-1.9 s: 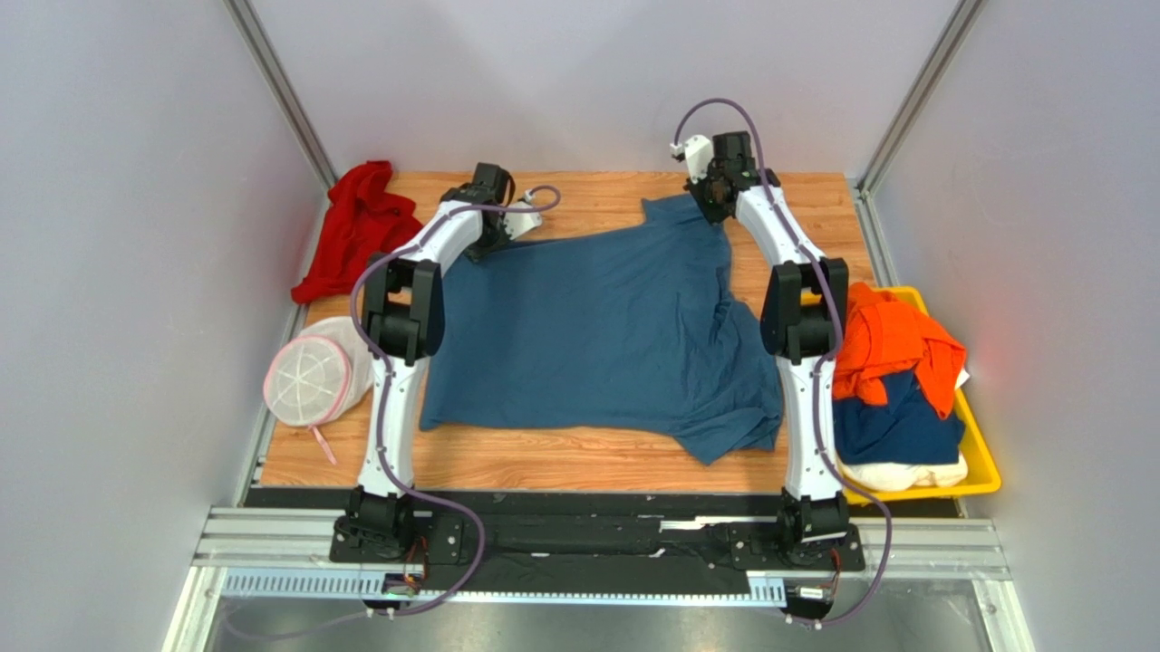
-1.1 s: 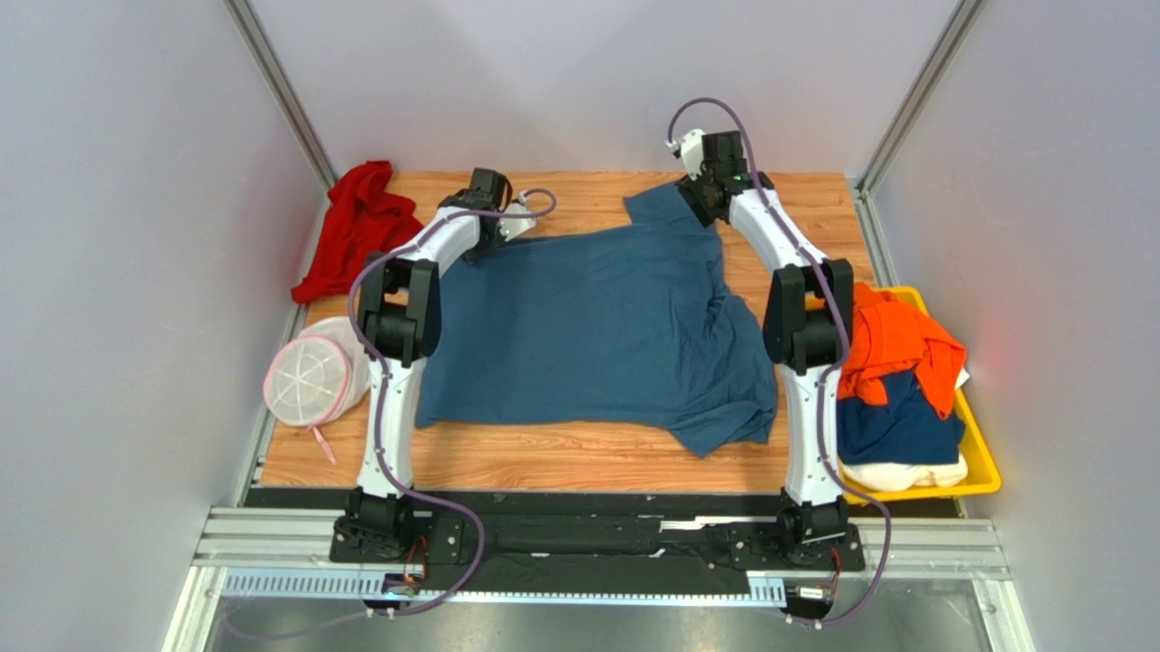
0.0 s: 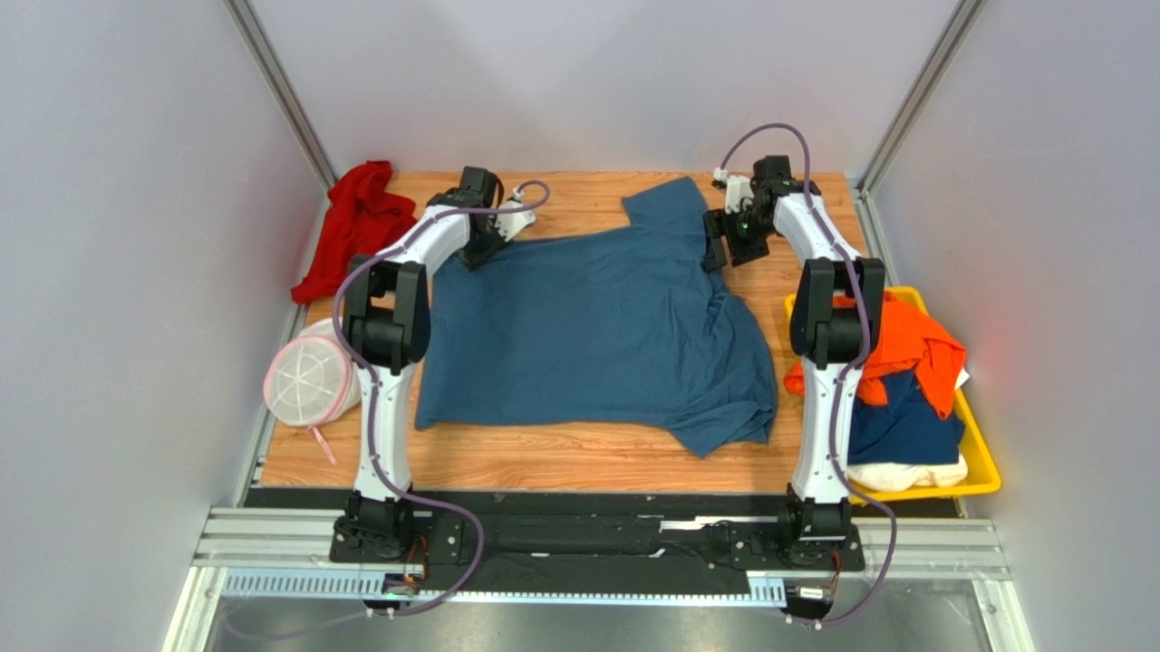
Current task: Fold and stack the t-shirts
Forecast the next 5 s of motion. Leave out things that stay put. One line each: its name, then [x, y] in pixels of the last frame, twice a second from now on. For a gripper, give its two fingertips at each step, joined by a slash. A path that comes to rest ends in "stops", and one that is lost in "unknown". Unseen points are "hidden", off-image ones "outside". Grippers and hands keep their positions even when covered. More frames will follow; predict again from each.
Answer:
teal blue t-shirt: [598, 328] [598, 328] [633, 320] [634, 317] [634, 317] [634, 317] [634, 317] [633, 315] [615, 313] [592, 313] [591, 313]
robot's left gripper: [466, 257]/[473, 267] [466, 259]/[472, 267] [468, 259]/[473, 266] [464, 265]/[469, 270] [463, 250]/[468, 257] [493, 300]/[497, 308] [495, 339]/[498, 347] [495, 332]/[497, 339] [469, 323]/[470, 328] [441, 320]/[443, 325] [441, 320]/[443, 325]
robot's right gripper: [707, 270]/[733, 265] [715, 273]/[716, 273] [763, 227]/[764, 227] [762, 228]/[781, 218] [756, 284]/[781, 270] [741, 349]/[764, 330] [733, 409]/[747, 387] [726, 418]/[738, 398] [725, 404]/[737, 384] [726, 401]/[738, 381] [726, 415]/[738, 394]

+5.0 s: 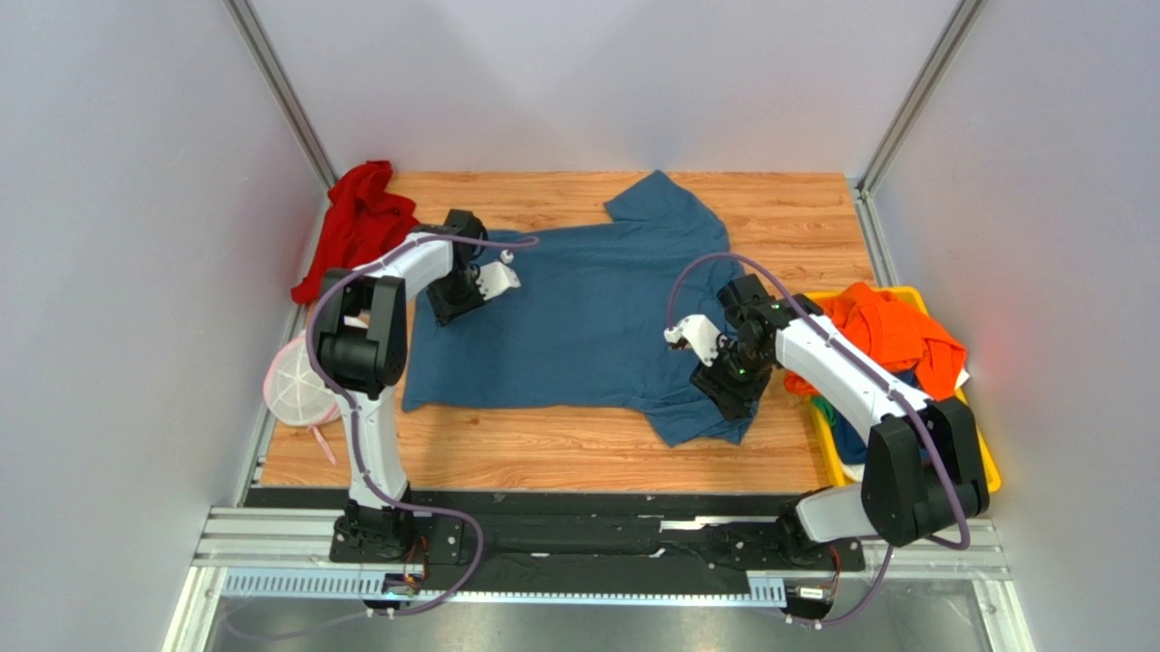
robot's left gripper: [441, 320]/[443, 325] [441, 320]/[443, 324] [441, 320]/[443, 325] [441, 320]/[443, 324] [443, 319]/[445, 323] [443, 317]/[445, 321] [443, 318]/[445, 322] [436, 324]/[438, 329] [431, 298]/[442, 313] [435, 279]/[449, 296] [437, 277]/[451, 292]
robot's right gripper: [727, 418]/[738, 398] [729, 426]/[739, 409] [731, 419]/[732, 418] [715, 438]/[715, 437] [714, 440]/[714, 440] [708, 456]/[708, 455] [714, 465]/[718, 445] [732, 473]/[737, 446] [733, 306]/[755, 287] [714, 257]/[736, 244] [718, 252]/[740, 240]

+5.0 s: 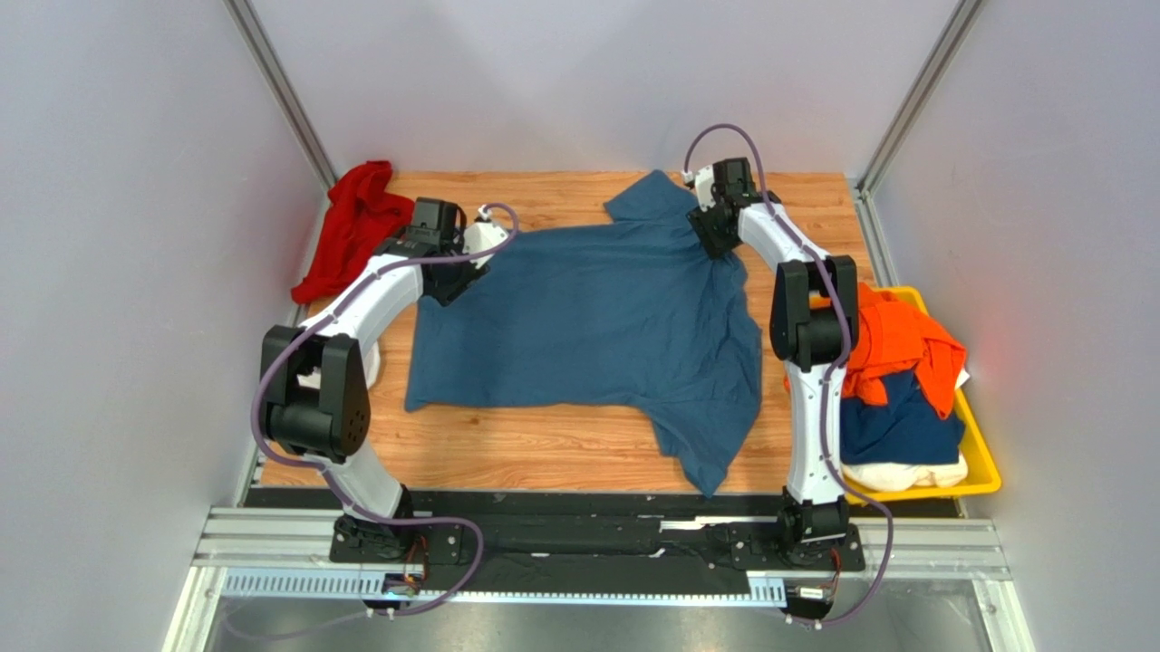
teal blue t-shirt: [594, 321] [612, 313] [613, 313] [613, 313] [613, 313] [613, 312] [623, 304] stops
robot's left gripper: [437, 277]/[451, 293] [437, 274]/[450, 290] [442, 274]/[455, 289] [451, 244]/[465, 259] [449, 237]/[462, 252] [448, 240]/[461, 254] [447, 242]/[459, 256] [452, 251]/[466, 266] [455, 309]/[465, 327] [458, 325]/[466, 341] [458, 314]/[467, 329]
robot's right gripper: [718, 253]/[739, 241] [731, 245]/[752, 233] [724, 257]/[747, 244] [706, 212]/[732, 196] [690, 225]/[712, 211] [699, 216]/[721, 199] [716, 214]/[738, 196] [711, 218]/[741, 196] [742, 357]/[762, 325] [763, 448]/[773, 419] [763, 476]/[766, 444]

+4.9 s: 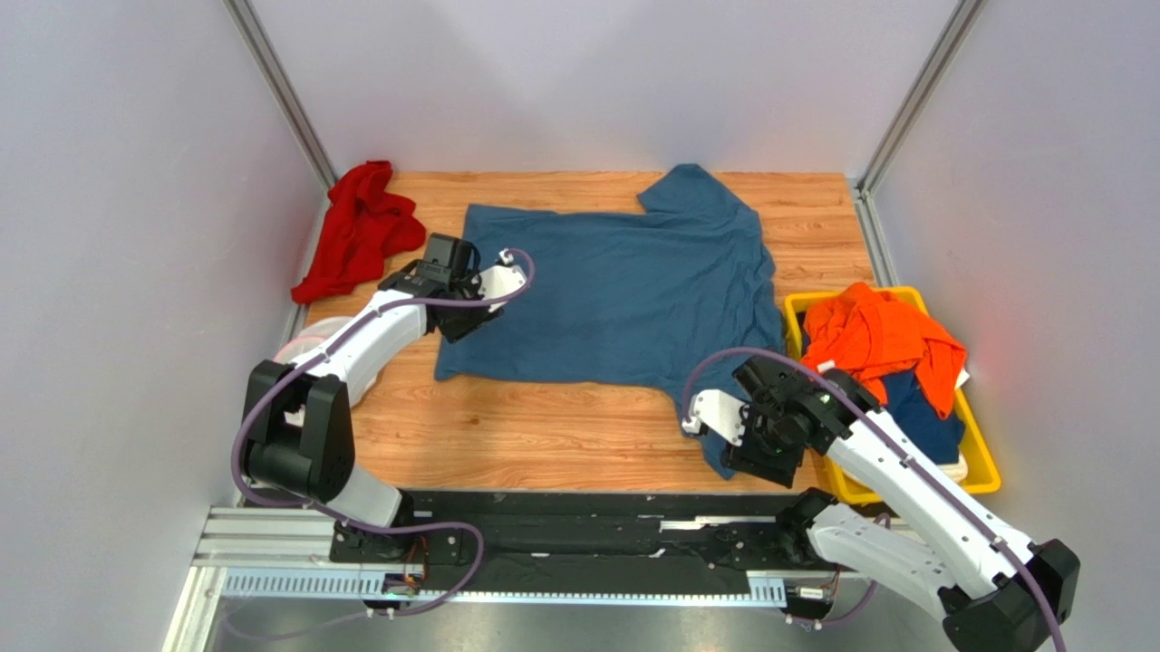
robot's left gripper: [457, 314]/[466, 330] [456, 316]/[465, 331] [455, 314]/[464, 328] [456, 312]/[463, 326] [454, 312]/[461, 325] [454, 316]/[461, 329] [454, 320]/[461, 332] [459, 349]/[464, 361] [448, 362]/[452, 374] [443, 371]/[448, 383] [445, 378]/[446, 378]
robot's right gripper: [768, 478]/[773, 447] [752, 475]/[750, 445] [736, 475]/[732, 449] [729, 483]/[723, 461] [724, 485]/[718, 466] [720, 488]/[714, 471] [715, 481]/[715, 481] [708, 457]/[708, 457] [716, 453]/[716, 452] stops

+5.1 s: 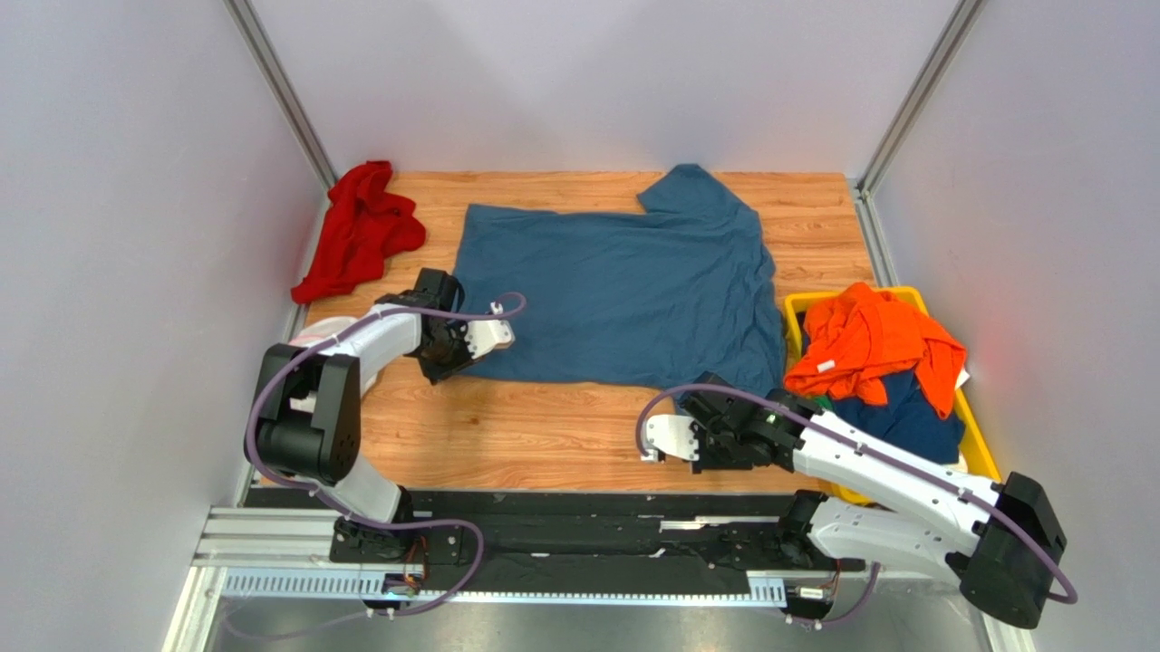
teal blue t-shirt: [623, 304] [625, 301] [620, 299] [618, 288] [616, 280] stops
robot's left gripper: [446, 378]/[446, 378] [442, 373]/[442, 373] [432, 367]/[432, 367] [439, 326]/[439, 326] [444, 307]/[444, 307] [443, 289]/[443, 289] [444, 281]/[444, 281] [446, 271]/[446, 271] [451, 260]/[454, 267] [446, 266]/[451, 275] [441, 268]/[446, 277]
robot's right gripper: [724, 451]/[724, 450] [724, 433]/[724, 432] [744, 395]/[744, 395] [760, 314]/[760, 314] [734, 252]/[734, 252] [722, 228]/[722, 228] [734, 237]/[734, 237] [737, 231]/[737, 231] [737, 232]/[740, 228] [732, 251]/[743, 237] [707, 278]/[718, 267]

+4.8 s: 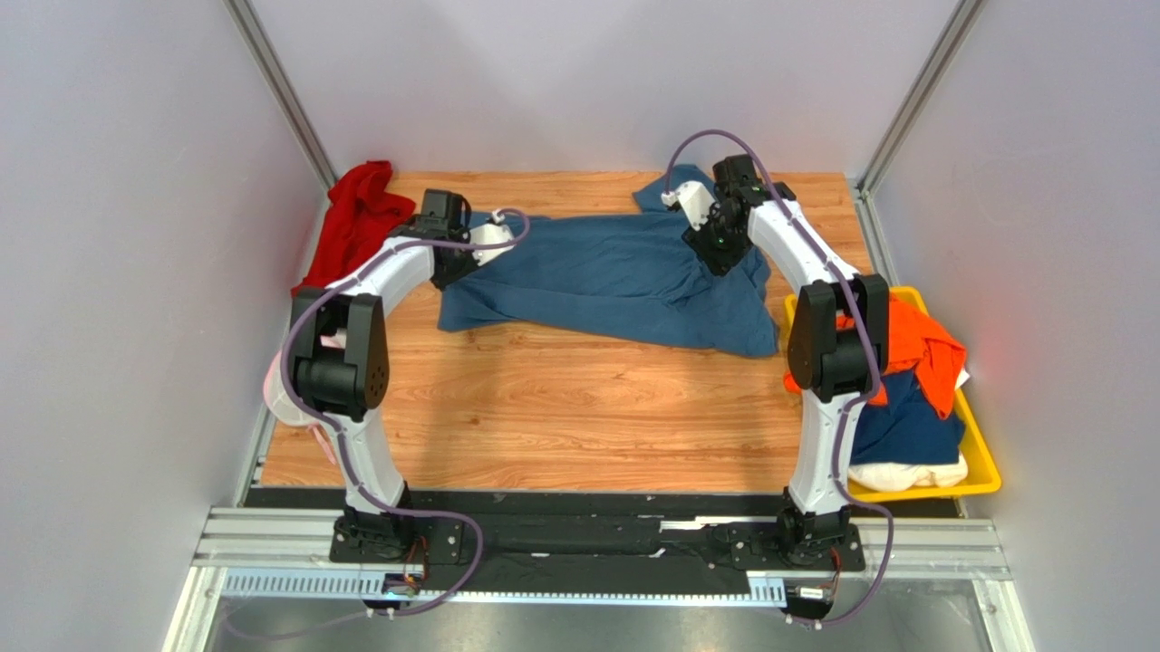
robot's left gripper: [442, 269]/[447, 278] [440, 269]/[444, 277] [438, 269]/[443, 277] [438, 270]/[442, 278] [438, 270]/[442, 277] [438, 270]/[441, 277] [441, 282]/[444, 289] [453, 296]/[457, 303] [460, 304]/[464, 311] [449, 303]/[452, 309] [449, 302]/[452, 308]
robot's right gripper: [715, 273]/[725, 262] [700, 281]/[712, 268] [692, 282]/[703, 271] [696, 277]/[697, 276] [694, 235]/[694, 235] [679, 244]/[687, 236] [692, 277]/[706, 262] [714, 313]/[729, 297] [719, 319]/[734, 304] [738, 314]/[752, 299] [741, 312]/[755, 298]

